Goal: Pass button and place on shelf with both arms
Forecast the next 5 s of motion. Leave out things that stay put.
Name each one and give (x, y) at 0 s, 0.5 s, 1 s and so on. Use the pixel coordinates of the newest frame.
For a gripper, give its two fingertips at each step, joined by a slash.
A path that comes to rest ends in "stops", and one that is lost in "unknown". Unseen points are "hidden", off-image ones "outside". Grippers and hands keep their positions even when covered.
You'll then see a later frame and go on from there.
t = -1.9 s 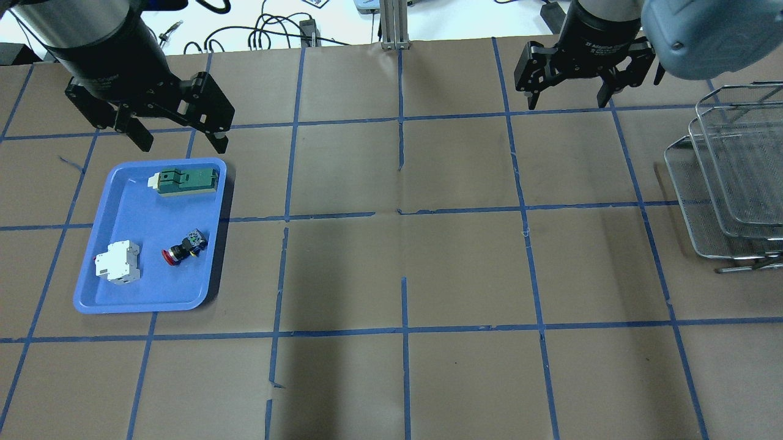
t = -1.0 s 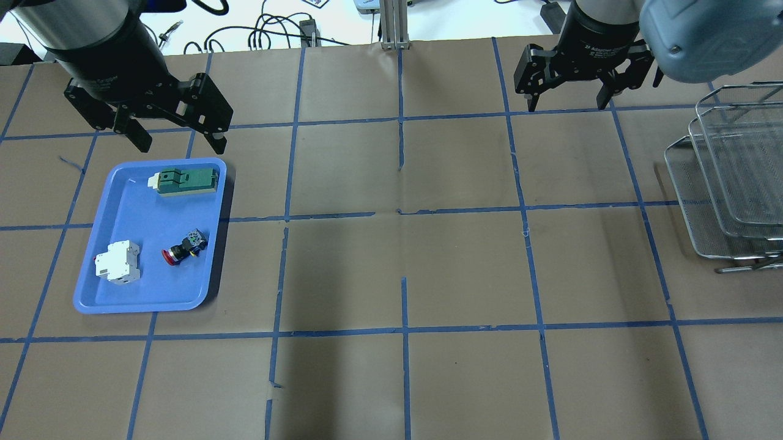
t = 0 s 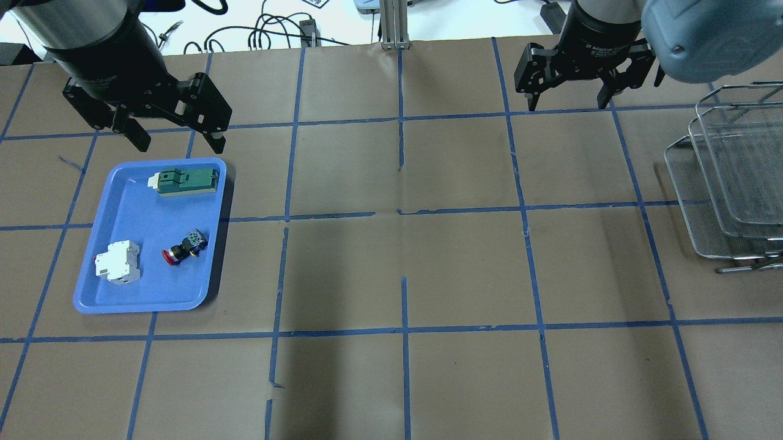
red push button: (185, 248) (185, 248) (185, 248) (185, 248) (185, 248) (185, 248) (185, 248) (191, 235) (202, 215) (222, 195) (298, 179)
robot's left gripper: (151, 147)/(220, 148) (150, 148)/(219, 149) (137, 158)/(200, 163) (142, 183)/(185, 195) (152, 208)/(181, 231) (157, 228)/(180, 254) (167, 242)/(188, 267) (172, 247)/(188, 267) (181, 235)/(189, 244) (213, 202)/(222, 207) (323, 186)/(335, 184)

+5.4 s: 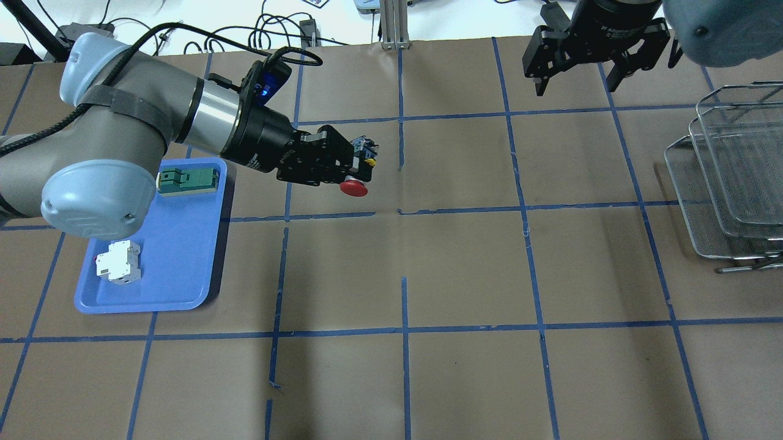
red push button: (360, 166) (401, 124) (408, 120) (402, 116) (396, 113) (393, 111) (393, 111) (392, 110) (399, 103) (504, 69) (675, 72)
robot's left gripper: (386, 171)/(397, 160) (407, 139)/(416, 122) (415, 139)/(420, 121) (412, 131)/(413, 112) (405, 126)/(404, 107) (404, 126)/(403, 107) (405, 126)/(404, 107) (403, 130)/(401, 100) (389, 133)/(384, 78) (334, 128)/(332, 76) (294, 165)/(315, 128)
robot's right gripper: (551, 76)/(621, 71) (534, 80)/(603, 81) (467, 80)/(527, 103) (438, 65)/(492, 101) (390, 58)/(440, 101) (374, 65)/(421, 108) (380, 87)/(407, 109) (382, 90)/(402, 106) (388, 83)/(408, 99) (481, 41)/(500, 57) (670, 50)/(693, 56)

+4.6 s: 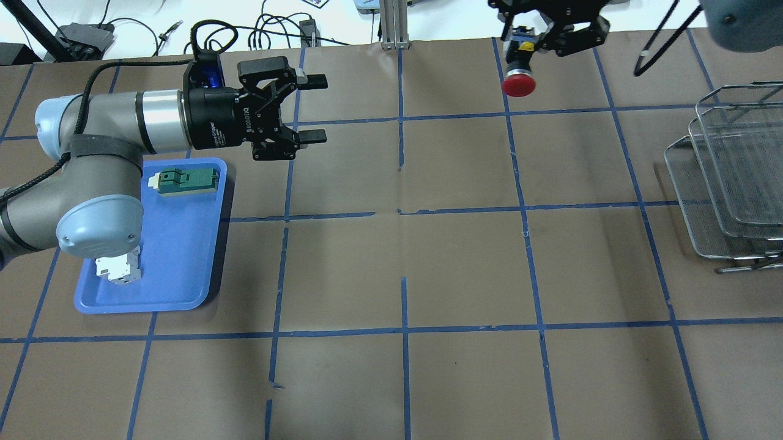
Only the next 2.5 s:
red push button: (520, 64) (689, 78) (779, 116) (779, 130) (779, 144) (779, 158)
robot's left gripper: (328, 132)/(329, 82) (287, 169)/(311, 134) (251, 157)/(298, 139) (193, 140)/(257, 137) (181, 146)/(245, 145) (174, 141)/(236, 140)
robot's right gripper: (505, 37)/(525, 52) (692, 56)/(716, 61) (769, 108)/outside (776, 125)/outside (754, 99)/outside (646, 99)/(720, 105)

